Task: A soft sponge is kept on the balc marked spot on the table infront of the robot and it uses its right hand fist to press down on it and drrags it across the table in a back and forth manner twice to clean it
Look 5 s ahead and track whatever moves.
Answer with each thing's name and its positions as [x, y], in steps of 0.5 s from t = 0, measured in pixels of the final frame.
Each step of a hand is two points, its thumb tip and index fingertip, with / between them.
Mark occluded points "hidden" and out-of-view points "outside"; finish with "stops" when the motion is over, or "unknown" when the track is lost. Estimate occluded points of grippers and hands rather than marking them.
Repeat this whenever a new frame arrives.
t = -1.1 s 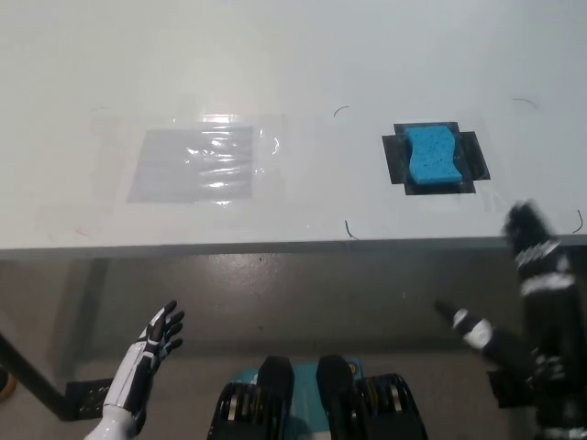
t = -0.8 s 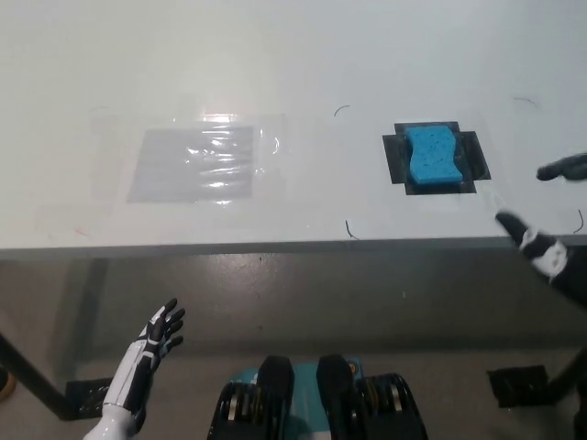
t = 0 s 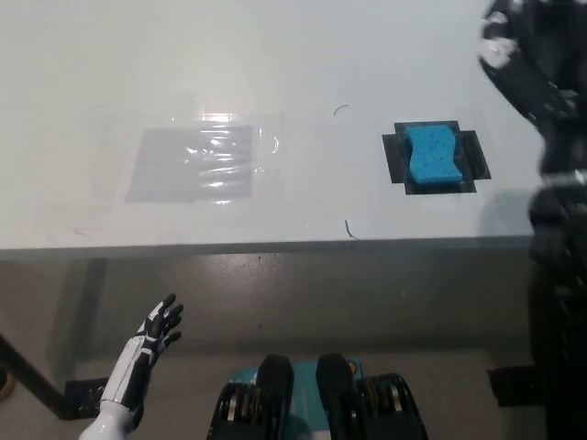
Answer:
blue sponge: [433, 155] [433, 155] [433, 155] [437, 155] [427, 158] [373, 164] [325, 173] [371, 164] [466, 158] [522, 159] [498, 159]
left hand: [160, 313]/[174, 295] [160, 327]/[173, 307] [160, 339]/[173, 321] [170, 349]/[183, 329] [173, 341]/[186, 320] [174, 334]/[187, 313] [172, 333]/[184, 311] [166, 330]/[178, 308] [153, 331]/[165, 309] [148, 331]/[160, 309] [147, 330]/[160, 308]
right hand: [500, 2]/[521, 11] [444, 20]/[466, 31] [423, 51]/[440, 67] [434, 121]/[447, 137] [420, 127]/[436, 140] [363, 132]/[381, 146] [316, 139]/[332, 154] [362, 132]/[378, 147] [467, 130]/[482, 143] [530, 130]/[541, 146] [506, 131]/[518, 146]

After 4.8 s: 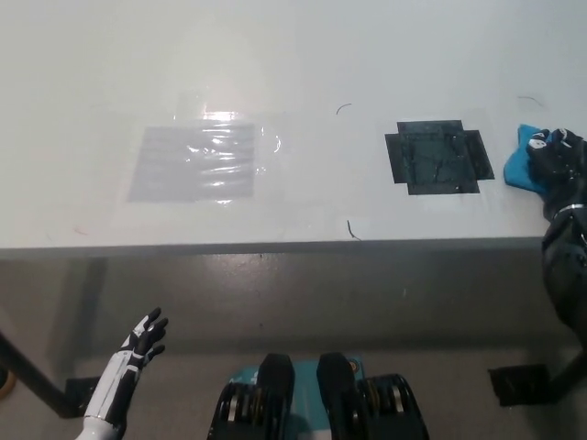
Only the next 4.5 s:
blue sponge: [535, 160] [457, 157] [425, 158] [418, 156] [426, 153] stops
left hand: [147, 331]/[160, 309] [148, 329]/[160, 307] [148, 329]/[160, 307] [148, 330]/[160, 308] [148, 331]/[160, 310] [149, 333]/[161, 312] [151, 335]/[164, 315] [153, 342]/[167, 321] [154, 341]/[169, 320] [154, 334]/[170, 312]
right hand: [545, 131]/[554, 148] [462, 130]/[477, 145] [426, 132]/[444, 145] [388, 129]/[427, 108] [371, 77]/[434, 21] [394, 103]/[465, 9] [419, 323]/[483, 207] [413, 387]/[466, 286] [405, 394]/[451, 307] [405, 390]/[453, 303]

